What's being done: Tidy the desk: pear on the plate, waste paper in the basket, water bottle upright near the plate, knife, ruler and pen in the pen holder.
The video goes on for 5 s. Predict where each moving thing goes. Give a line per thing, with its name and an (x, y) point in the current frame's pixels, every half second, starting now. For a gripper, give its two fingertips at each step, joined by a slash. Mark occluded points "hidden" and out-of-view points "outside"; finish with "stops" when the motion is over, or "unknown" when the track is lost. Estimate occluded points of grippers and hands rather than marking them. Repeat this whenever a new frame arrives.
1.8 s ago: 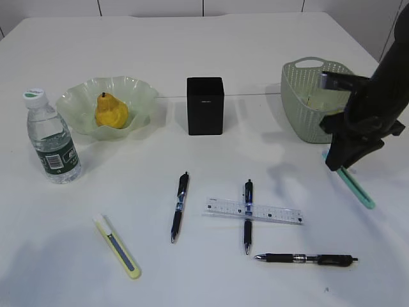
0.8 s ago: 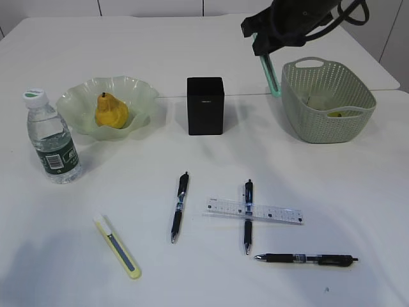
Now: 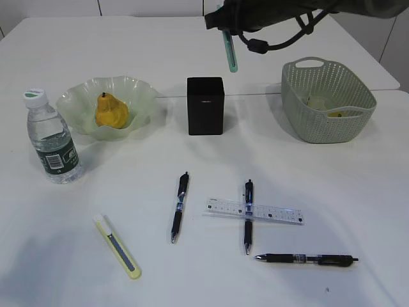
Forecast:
green utility knife: (227, 38) (212, 36) (211, 44) (209, 62) (209, 76) (205, 86) (201, 97) (201, 97) (201, 97) (201, 97) hidden
robot's right gripper: (220, 24)/(228, 22) (207, 26)/(214, 24) (204, 38)/(211, 36) (204, 52)/(211, 50) (204, 68)/(211, 67) (202, 69)/(213, 67) (198, 83)/(211, 80) (199, 61)/(213, 57) (227, 96)/(241, 89) (226, 102)/(244, 99) (176, 122)/(197, 117)

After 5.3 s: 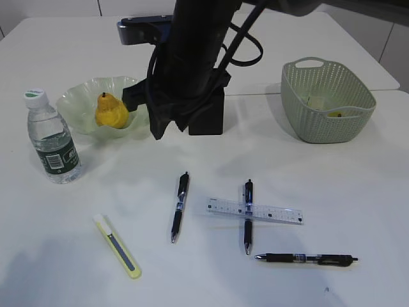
robot's right gripper: (156, 133)/(178, 126) (118, 199)/(143, 187) (95, 254)/(128, 233) (80, 233)/(113, 214) (75, 224)/(105, 204) (86, 234)/(114, 213) (94, 246)/(121, 225) (96, 249)/(122, 227) (97, 251)/(123, 230) (98, 253)/(124, 231) (110, 247)/(125, 233)

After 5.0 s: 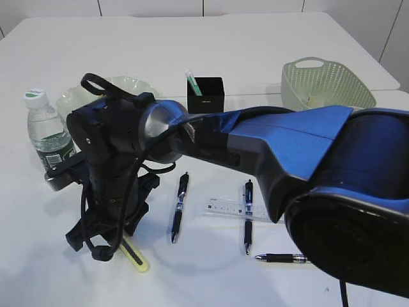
yellow utility knife: (124, 243) (131, 240) (126, 232) (106, 194) (96, 104) (116, 39) hidden (206, 1) (216, 1) (218, 14) (211, 34)
robot's right gripper: (110, 247)/(125, 233) (122, 243)/(129, 235) (115, 233)/(123, 226) (95, 196)/(104, 189) (75, 89)/(86, 84) outside outside outside outside (213, 8)/(221, 5) (206, 34)/(213, 32)

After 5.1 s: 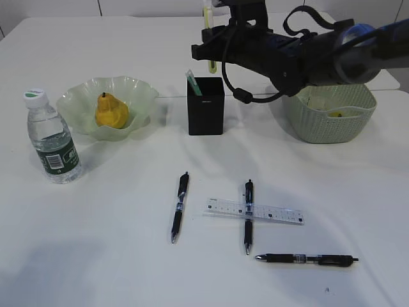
yellow utility knife: (210, 37) (205, 46) (205, 57) (204, 68) (204, 76) (202, 93) (202, 97) stops
robot's right gripper: (205, 37)/(212, 35) (200, 42)/(207, 41) (201, 54)/(208, 52) (201, 71)/(208, 69) (201, 74)/(207, 72) (198, 77)/(210, 73) (198, 66)/(211, 62) (203, 45)/(217, 41) (228, 29)/(243, 23) (241, 59)/(254, 49) (234, 109)/(243, 97)

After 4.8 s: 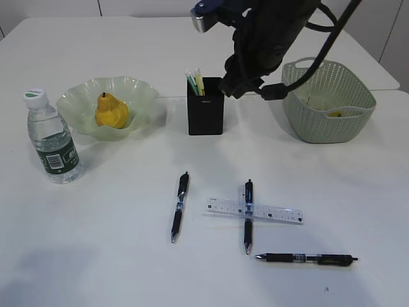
robot's right gripper: (235, 94)/(245, 83) (240, 146)/(247, 134) (244, 169)/(251, 157) (246, 184)/(261, 157) (240, 200)/(239, 173) (225, 206)/(227, 181) (223, 204)/(225, 178) (221, 208)/(224, 181) (225, 215)/(228, 188) (231, 222)/(232, 195) (232, 222)/(233, 195)

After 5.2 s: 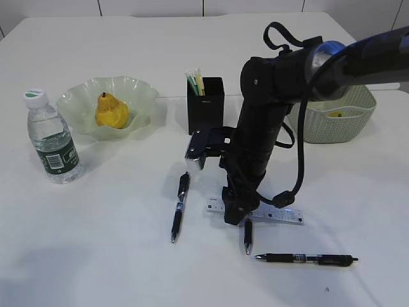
clear plastic ruler: (254, 211) (254, 211) (254, 211) (254, 211) (258, 209) (259, 205) (255, 196) (238, 170) (225, 147) (224, 134) (229, 129)
robot's right gripper: (231, 222)/(233, 195) (230, 222)/(232, 195) (230, 224)/(232, 198) (231, 227)/(233, 200) (236, 218)/(236, 203) (238, 218)/(238, 204) (235, 211)/(237, 198) (219, 181)/(223, 170) (196, 144)/(203, 134) (196, 123)/(205, 118) (227, 103)/(241, 100)

